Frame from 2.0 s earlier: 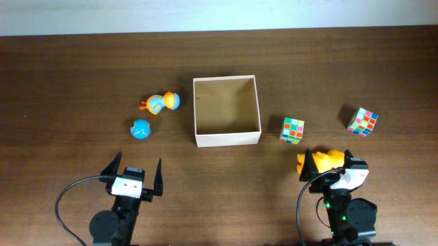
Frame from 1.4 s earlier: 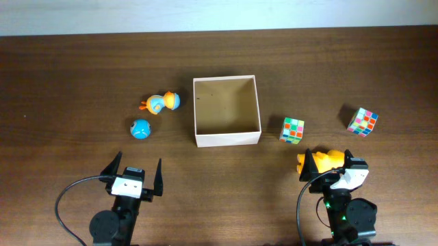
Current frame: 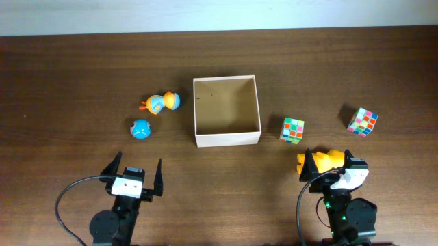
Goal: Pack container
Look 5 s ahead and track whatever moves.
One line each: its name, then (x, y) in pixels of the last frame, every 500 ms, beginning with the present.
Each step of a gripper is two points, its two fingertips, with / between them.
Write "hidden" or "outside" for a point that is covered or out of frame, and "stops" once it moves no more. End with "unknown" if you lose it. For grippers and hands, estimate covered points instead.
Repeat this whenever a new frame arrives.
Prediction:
puzzle cube with green and orange tiles: (292, 131) (292, 131) (292, 131) (292, 131) (292, 131) (292, 131) (293, 130) (294, 130) (296, 128) (298, 126) (296, 85)
robot's right gripper: (309, 150)/(343, 151) (296, 154)/(328, 150) (307, 139)/(343, 135) (295, 79)/(331, 80) (282, 103)/(310, 110) (282, 125)/(309, 131) (281, 135)/(305, 137) (285, 132)/(303, 134) (288, 130)/(303, 131) (290, 127)/(305, 127) (282, 84)/(298, 83)

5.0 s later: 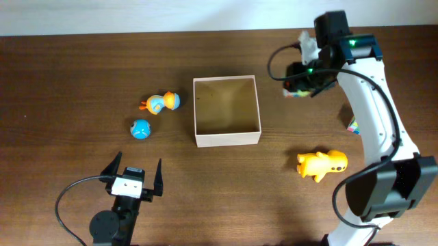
puzzle cube with green and orange tiles: (296, 85) (219, 81) hidden hidden hidden (211, 97) (211, 99) (211, 99) (211, 99) (209, 99) (202, 101)
robot's right gripper: (282, 84)/(298, 83) (210, 84)/(224, 77) (196, 89)/(212, 85) (199, 87)/(215, 84) (199, 88)/(215, 86) (198, 91)/(217, 89) (199, 93)/(219, 91) (226, 89)/(231, 89) (224, 94)/(229, 93) (220, 93)/(224, 93) (212, 97)/(216, 96)

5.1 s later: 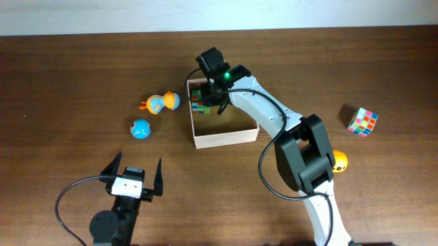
puzzle cube with green and orange tiles: (201, 102) (201, 102) (201, 102) (200, 102) (200, 101) (200, 100) (204, 100) (208, 99) (210, 99) stops
open white cardboard box: (222, 112) (222, 112) (222, 112) (222, 112) (222, 112) (221, 112) (224, 112) (228, 111) (231, 111) stops
robot's right gripper: (212, 97)/(216, 96) (214, 95)/(220, 94) (212, 92)/(217, 92) (211, 92)/(216, 90) (210, 90)/(215, 88) (215, 95)/(226, 92) (229, 92)/(239, 91) (233, 92)/(243, 93) (235, 94)/(244, 97) (236, 95)/(245, 100) (234, 96)/(246, 101)

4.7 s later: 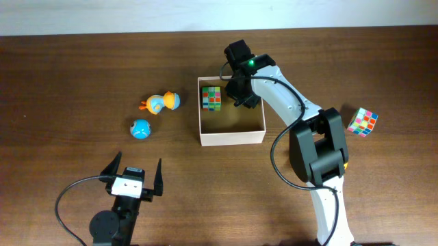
robot's right gripper: (236, 95)/(245, 100) (233, 95)/(246, 100) (240, 80)/(261, 82) (347, 86)/(381, 100) (354, 121)/(384, 137) (350, 105)/(380, 120) (353, 112)/(381, 128) (348, 112)/(373, 126) (348, 111)/(371, 125) (348, 112)/(368, 125) (348, 114)/(367, 127)

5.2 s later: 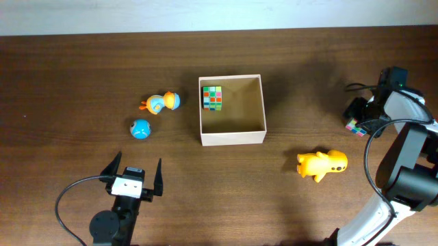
puzzle cube with pink and blue tiles: (360, 122) (359, 120) (359, 120) (359, 120) (359, 121) (359, 121) (353, 109) (346, 94) (338, 79) (273, 79) hidden
robot's right gripper: (347, 117)/(366, 130) (353, 105)/(372, 118) (354, 106)/(374, 119) (354, 109)/(373, 122) (351, 112)/(370, 124) (352, 112)/(369, 123) (352, 116)/(365, 125) (350, 113)/(363, 122) (338, 77)/(349, 84) (264, 72)/(273, 74) (217, 91)/(231, 87)

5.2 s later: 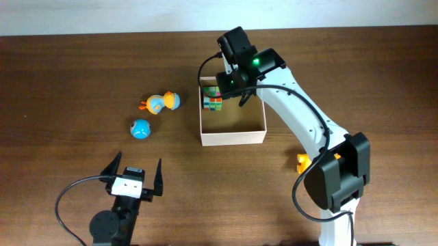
robot's right gripper: (223, 89)/(238, 85) (227, 91)/(242, 89) (225, 90)/(240, 88) (223, 89)/(240, 86) (222, 89)/(243, 87) (227, 91)/(253, 88) (292, 86)/(329, 91) (315, 118)/(347, 130) (308, 145)/(334, 165) (309, 153)/(323, 166) (315, 154)/(319, 157)

